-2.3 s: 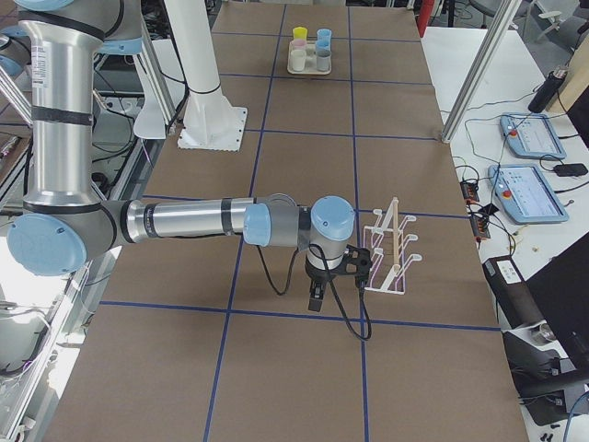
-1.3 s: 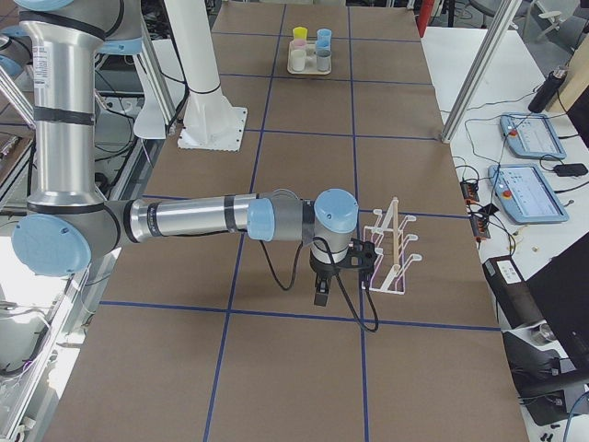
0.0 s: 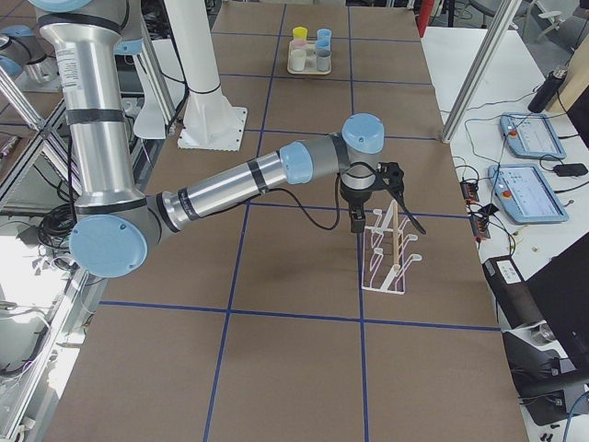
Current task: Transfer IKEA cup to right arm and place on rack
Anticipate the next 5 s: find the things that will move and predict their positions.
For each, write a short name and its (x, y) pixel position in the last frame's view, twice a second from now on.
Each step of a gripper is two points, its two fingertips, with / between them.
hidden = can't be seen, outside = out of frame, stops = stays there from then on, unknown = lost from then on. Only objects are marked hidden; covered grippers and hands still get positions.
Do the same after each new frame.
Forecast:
light blue cup: (324, 37) (324, 37) (324, 37) (324, 37) (324, 36) (325, 35) (325, 34) (341, 11) (350, 15) (359, 18) (367, 21)
robot's left gripper: outside outside/(336, 4) (335, 9)/(331, 14) (332, 19)/(328, 24) (329, 27)/(325, 31) (326, 32)/(324, 35) (327, 29)/(327, 29) (342, 3)/(342, 4) outside (368, 0)/(368, 0) (361, 21)/(362, 21)
robot's right gripper: (348, 205)/(353, 234) (351, 186)/(356, 213) (352, 164)/(355, 191) (354, 156)/(357, 182) (354, 154)/(356, 180) (354, 154)/(356, 180) (354, 150)/(356, 176) (357, 142)/(358, 168) (364, 125)/(364, 148) (364, 107)/(360, 130) (364, 89)/(358, 114)

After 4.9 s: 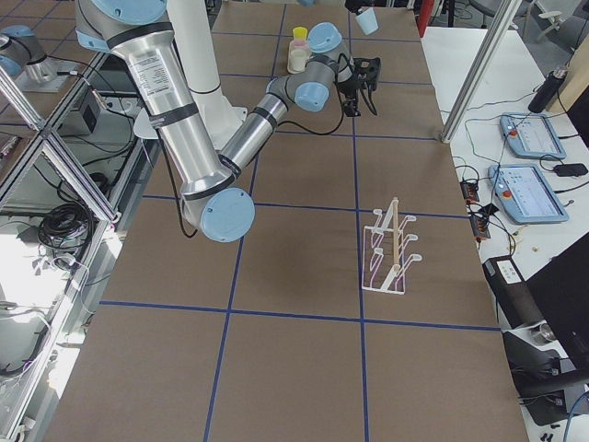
light blue cup: (367, 21) (367, 24) (367, 26) (367, 30) (366, 38) (362, 39) (358, 43) (354, 46) (350, 50) stops
robot's left gripper: (362, 19)/(362, 19) (359, 29)/(359, 29) (359, 26)/(360, 26) (359, 37)/(359, 37) (357, 47)/(357, 46) (353, 47)/(353, 47) (345, 54)/(345, 53) (342, 53)/(342, 53) (338, 56)/(339, 55) stops
robot's right gripper: (364, 91)/(358, 115) (365, 76)/(359, 102) (364, 62)/(357, 89) (356, 44)/(349, 71) (353, 40)/(346, 66) stops

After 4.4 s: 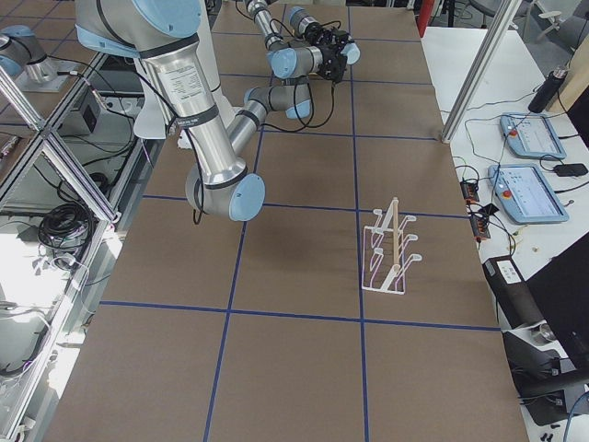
light blue cup: (349, 52) (348, 53) (347, 54) (350, 55) (360, 58) (369, 63) (387, 103) (404, 144) (395, 187) (386, 231) (385, 241)
robot's left gripper: (336, 56)/(337, 56) (335, 57)/(335, 57) (335, 57)/(336, 57) (332, 61)/(339, 52) (327, 65)/(342, 44) (328, 65)/(342, 42) (332, 63)/(343, 39) (336, 64)/(344, 44) (336, 61)/(342, 46) stops
robot's right gripper: (353, 41)/(346, 66) (353, 39)/(346, 65) (354, 42)/(347, 66) (354, 44)/(349, 63) (358, 43)/(353, 62) (377, 51)/(371, 71) (406, 82)/(400, 104) (411, 129)/(408, 152) (398, 189)/(398, 211) (393, 224)/(393, 244) (388, 234)/(389, 253)

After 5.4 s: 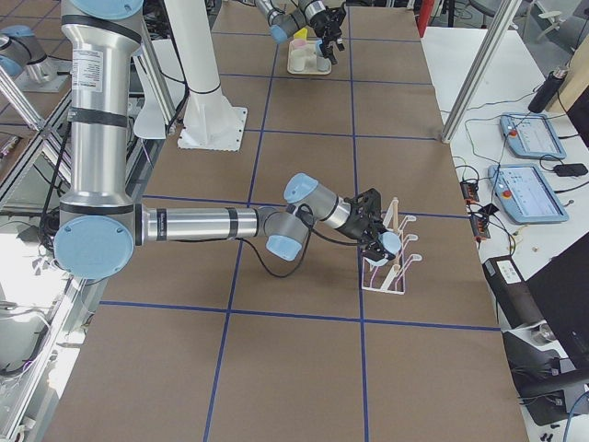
light blue cup: (385, 248) (384, 246) (383, 245) (383, 244) (387, 241) (390, 238) (392, 235) (388, 232) (383, 232) (376, 234) (375, 235)
robot's right gripper: (392, 238)/(393, 257) (390, 241)/(391, 260) (389, 241)/(390, 259) (391, 236)/(393, 254) (396, 232)/(398, 249) (402, 230)/(403, 247) (402, 227)/(403, 245) (398, 223)/(397, 241) (391, 220)/(389, 237) (386, 225)/(385, 241) (386, 225)/(384, 240)

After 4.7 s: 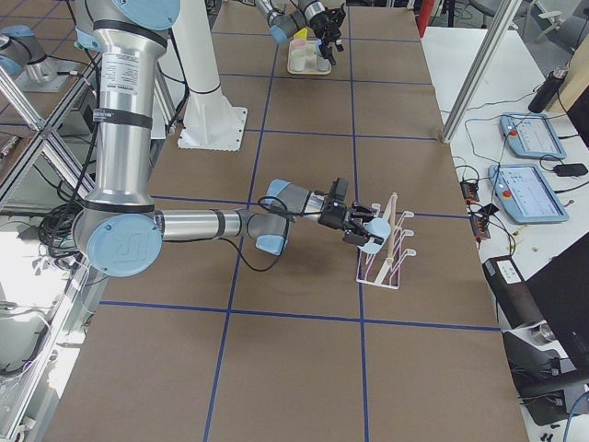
light blue cup: (375, 235) (375, 235) (376, 235) (377, 235) (378, 238) (380, 241) (383, 247) (380, 252) (376, 256) stops
robot's left gripper: (334, 65)/(341, 52) (334, 65)/(341, 52) (334, 65)/(340, 53) (334, 65)/(340, 52) (334, 65)/(340, 52) (333, 65)/(340, 52) (333, 65)/(340, 52) (333, 65)/(340, 52) (333, 64)/(340, 52) (331, 59)/(338, 47) (340, 39)/(345, 32)
robot's right gripper: (385, 226)/(384, 242) (386, 225)/(384, 240) (387, 224)/(385, 239) (387, 226)/(385, 241) (387, 228)/(386, 244) (391, 233)/(389, 249) (396, 238)/(394, 253) (397, 238)/(395, 253) (396, 233)/(393, 254) (394, 217)/(393, 239) (379, 209)/(381, 233)

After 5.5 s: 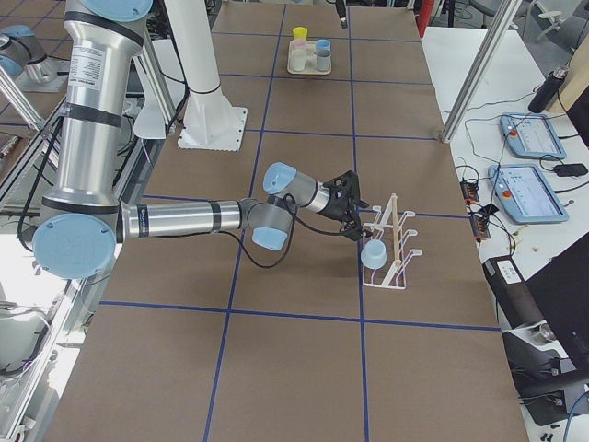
robot's left gripper: (344, 28)/(344, 29) (343, 22)/(337, 30) (345, 12)/(336, 21) (341, 18)/(334, 27) (338, 25)/(331, 34) (335, 33)/(327, 42) (333, 33)/(325, 42) (331, 34)/(324, 43) (330, 36)/(323, 45) (326, 41)/(323, 44) (322, 44)/(322, 45)
robot's right gripper: (367, 208)/(371, 234) (372, 180)/(372, 208) (375, 135)/(370, 164) (377, 117)/(370, 146) stops

